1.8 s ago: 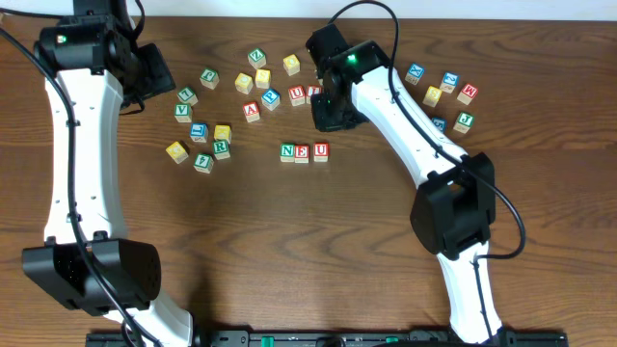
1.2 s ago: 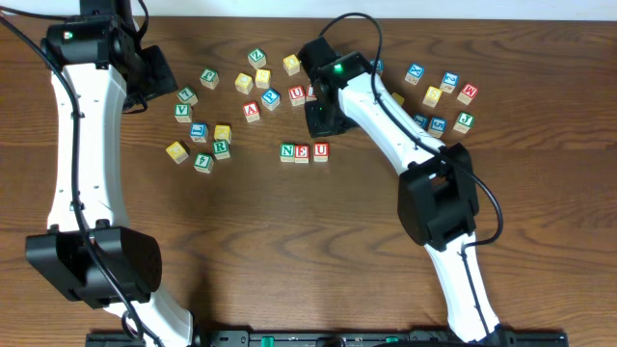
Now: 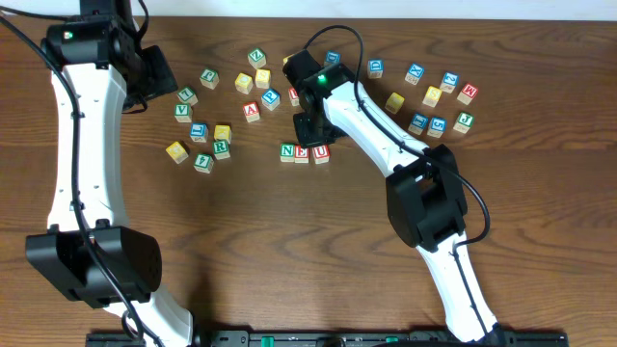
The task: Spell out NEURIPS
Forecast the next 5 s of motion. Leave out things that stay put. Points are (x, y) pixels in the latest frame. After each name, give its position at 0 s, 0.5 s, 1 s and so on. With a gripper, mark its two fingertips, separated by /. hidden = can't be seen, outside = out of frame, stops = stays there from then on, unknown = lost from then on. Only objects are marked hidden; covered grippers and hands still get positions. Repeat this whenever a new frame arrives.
robot's right gripper: (318, 142)/(318, 142) (328, 135)/(329, 135) (336, 152)/(336, 152) (326, 156)/(326, 156) (323, 157)/(323, 157) (317, 150)/(317, 150) (310, 172)/(310, 172) (311, 167)/(311, 167) (311, 164)/(311, 164) (311, 155)/(311, 155) (359, 98)/(361, 98)

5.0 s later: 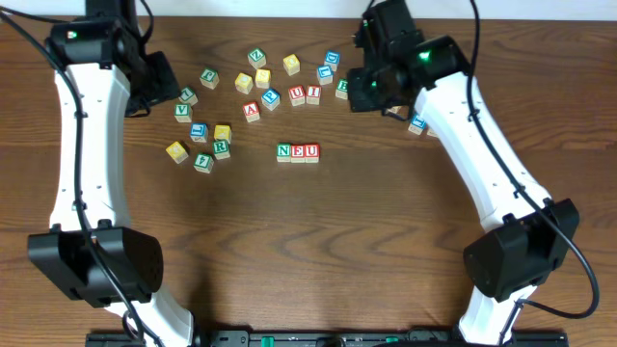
robot's left gripper: (145, 102)/(172, 92) (186, 100)/(214, 94) (202, 99)/(230, 95) (202, 95)/(230, 91) (202, 95)/(230, 90) (203, 90)/(231, 85) (203, 88)/(231, 84) (205, 86)/(233, 82) (206, 100)/(233, 95) (206, 125)/(232, 118) (206, 136)/(231, 129)
robot's right gripper: (359, 98)/(361, 98) (362, 105)/(366, 105) (368, 104)/(373, 104) (364, 94)/(371, 94) (363, 93)/(370, 92) (363, 93)/(371, 93) (362, 92)/(371, 91) (358, 90)/(374, 90) (354, 91)/(379, 90) stops

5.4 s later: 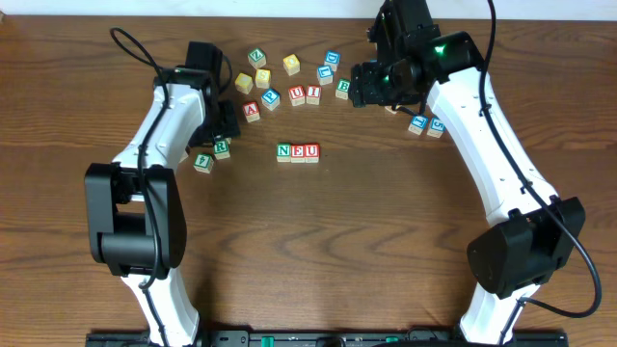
green R block: (222, 149) (223, 149) (223, 149) (224, 148) (224, 149) (226, 144) hidden hidden hidden hidden (336, 153)
robot's left gripper: (205, 138)/(228, 132) (210, 146)/(232, 140) (214, 148)/(230, 145) (215, 151)/(230, 148) (216, 153)/(227, 151) (216, 131)/(228, 128) (311, 113)/(326, 114) (336, 132)/(349, 134) (333, 144)/(346, 145) (332, 148)/(346, 149) (328, 143)/(344, 143)
robot's right gripper: (350, 93)/(383, 92) (350, 93)/(383, 92) (350, 94)/(383, 93) (350, 95)/(384, 94) (353, 95)/(388, 94) (385, 83)/(422, 86) (426, 79)/(463, 87) (427, 85)/(464, 93) stops

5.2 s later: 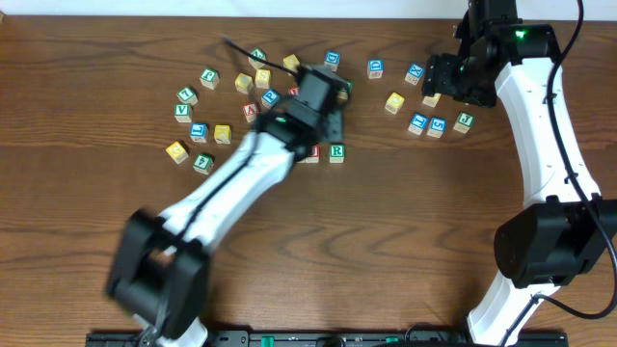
robot's left gripper: (315, 114)/(333, 114) (249, 116)/(268, 112) (234, 115)/(252, 110) (234, 115)/(252, 111) (234, 115)/(252, 111) (234, 115)/(252, 111) (234, 115)/(252, 111) (234, 115)/(252, 111) (234, 116)/(252, 111) (233, 116)/(252, 112) (227, 113)/(249, 110)
robot's right gripper: (424, 87)/(463, 94) (389, 113)/(404, 115) (360, 141)/(360, 141) (347, 156)/(347, 156) (342, 153)/(342, 153) (340, 152)/(340, 152) (336, 152)/(336, 152) (334, 152)/(337, 153) (352, 140)/(358, 141) (367, 122)/(378, 124) (378, 111)/(392, 111)

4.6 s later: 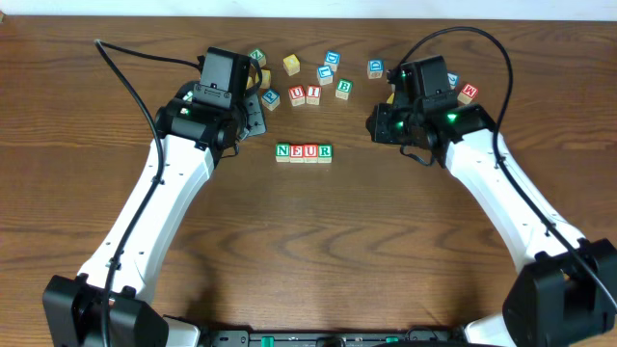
robot's left gripper: (232, 115)/(251, 111) (227, 113)/(249, 110) (227, 108)/(251, 107) (227, 107)/(251, 106) (227, 107)/(251, 106) (225, 107)/(249, 106) (195, 107)/(219, 102) (195, 108)/(219, 103) stops
robot's right gripper: (369, 124)/(381, 125) (378, 105)/(393, 105) (383, 85)/(401, 85) (388, 48)/(406, 48) (364, 68)/(390, 68) (334, 48)/(359, 48) (307, 74)/(329, 75) (303, 82)/(324, 83) (306, 89)/(325, 90) (309, 91)/(323, 92) (312, 94)/(322, 94)

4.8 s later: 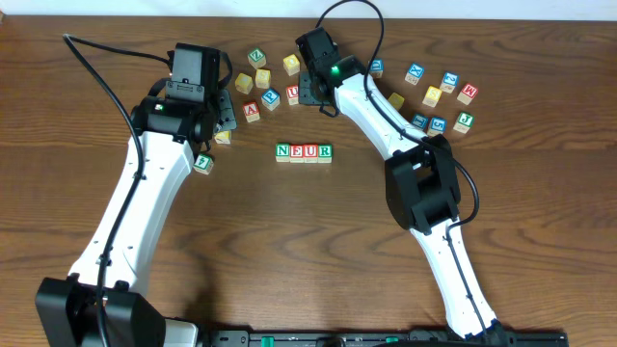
red I block: hidden hidden hidden (348, 143) (345, 152) (343, 157) (343, 159) (343, 157) (343, 157) (342, 157) hidden
robot's right gripper: (311, 92)/(322, 93) (316, 98)/(325, 98) (341, 126)/(349, 125) (344, 142)/(352, 141) (339, 152)/(351, 150) (335, 154)/(351, 152) (335, 153)/(348, 151) (340, 134)/(353, 133) (353, 156)/(353, 156) (348, 168)/(348, 168) (346, 169)/(346, 169)

